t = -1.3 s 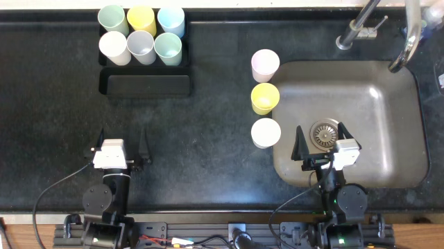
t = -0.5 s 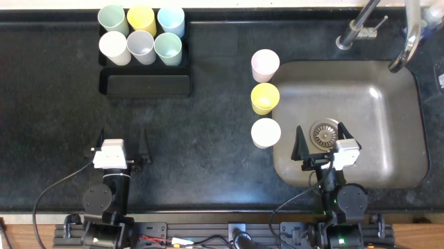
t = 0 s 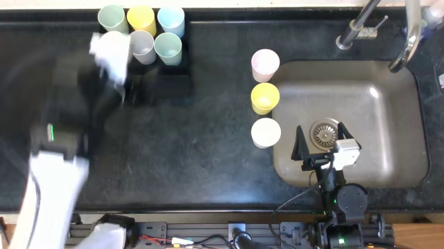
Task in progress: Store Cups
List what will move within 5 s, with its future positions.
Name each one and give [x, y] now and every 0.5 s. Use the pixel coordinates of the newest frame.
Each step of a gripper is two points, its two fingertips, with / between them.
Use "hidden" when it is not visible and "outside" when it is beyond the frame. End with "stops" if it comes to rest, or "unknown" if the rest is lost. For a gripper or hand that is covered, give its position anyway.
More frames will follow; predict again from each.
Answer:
pink cup: [265, 66] [265, 66] [265, 66] [265, 66] [265, 66] [256, 59] [169, 34] [114, 50] [112, 75] [113, 73] [112, 77]
left gripper: [111, 90]/[150, 94] [153, 83]/[188, 87] [194, 77]/[227, 79] [236, 71]/[266, 72] [247, 68]/[258, 68] [240, 58]/[245, 58] [153, 36]/[156, 34] [99, 56]/[103, 53] [97, 79]/[101, 76] [99, 77]/[102, 75] [97, 81]/[101, 78]

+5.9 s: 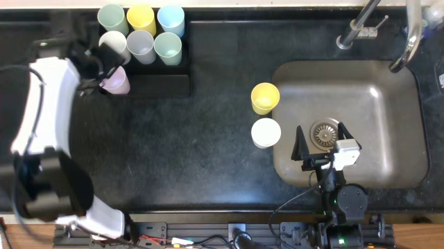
yellow cup: [265, 99] [265, 99] [265, 99] [265, 99] [217, 77] [159, 65] [140, 70] [139, 74] stops
left gripper: [92, 90]/[117, 69] [194, 104]/[224, 92] [239, 108]/[263, 101] [247, 104]/[257, 102] [202, 80]/[206, 78] [143, 69]/[147, 67] [125, 74]/[129, 72] [125, 81]/[133, 74] [117, 98]/[144, 78] [106, 109]/[142, 99] [96, 120]/[139, 120]

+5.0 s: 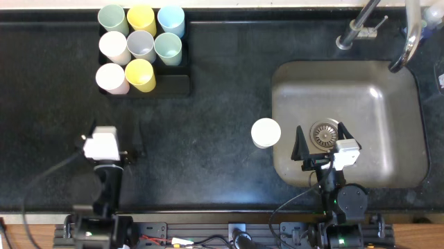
white cup: [266, 133] [266, 133] [266, 133] [266, 133] [266, 133] [266, 133] [266, 133] [269, 133] [270, 118] [235, 94] [187, 75]
left gripper: [96, 120]/[139, 120] [103, 127]/[144, 127] stops
right gripper: [299, 125]/[341, 122] [299, 125]/[341, 122] [299, 125]/[341, 122] [299, 125]/[341, 122] [292, 127]/[331, 123] [283, 130]/[318, 125] [275, 133]/[307, 123] [277, 131]/[293, 125] [282, 115]/[286, 113] [246, 89]/[250, 88] [196, 68]/[200, 66]

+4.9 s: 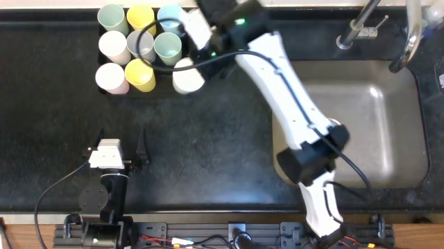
white cup: [189, 75] [181, 72] [180, 74] [182, 78] stops
right gripper: [198, 68]/[201, 66] [191, 66]/[194, 64] [188, 67]/[192, 65] [189, 73]/[192, 71] [182, 80]/[206, 62] [182, 53]/[209, 38] [271, 75]/[308, 74] [304, 95]/[346, 97] [300, 113]/[343, 112] [305, 121]/[350, 121] [307, 122]/[352, 122]

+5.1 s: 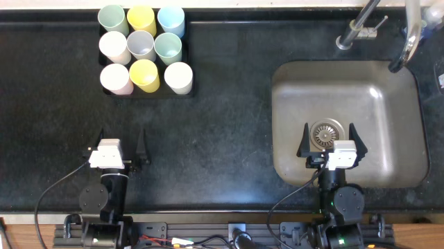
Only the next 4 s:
right gripper: [307, 122]/[352, 122] [309, 122]/[354, 123] [317, 121]/[362, 125] [319, 120]/[364, 125] [317, 121]/[362, 125] [308, 123]/[353, 122] [300, 125]/[345, 120] stops

